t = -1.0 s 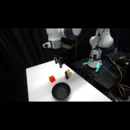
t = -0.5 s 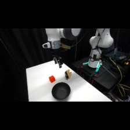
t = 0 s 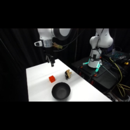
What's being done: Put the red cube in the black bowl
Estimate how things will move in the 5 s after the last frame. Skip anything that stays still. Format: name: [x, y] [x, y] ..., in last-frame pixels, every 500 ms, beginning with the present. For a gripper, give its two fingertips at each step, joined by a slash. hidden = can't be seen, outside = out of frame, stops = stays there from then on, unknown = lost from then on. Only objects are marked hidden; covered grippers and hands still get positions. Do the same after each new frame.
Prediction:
red cube: [52, 79] [52, 79] [52, 79] [52, 79] [52, 79] [52, 79] [52, 78] [52, 75] [55, 76] [58, 82] [61, 88]
gripper: [49, 63]/[53, 67] [48, 66]/[51, 70] [49, 70]/[52, 74] [50, 74]/[54, 77] [51, 77]/[54, 80] [51, 78]/[54, 82] [51, 78]/[53, 80] [51, 73]/[53, 76] [55, 74]/[57, 77] [63, 81]/[65, 85] [60, 85]/[64, 90]

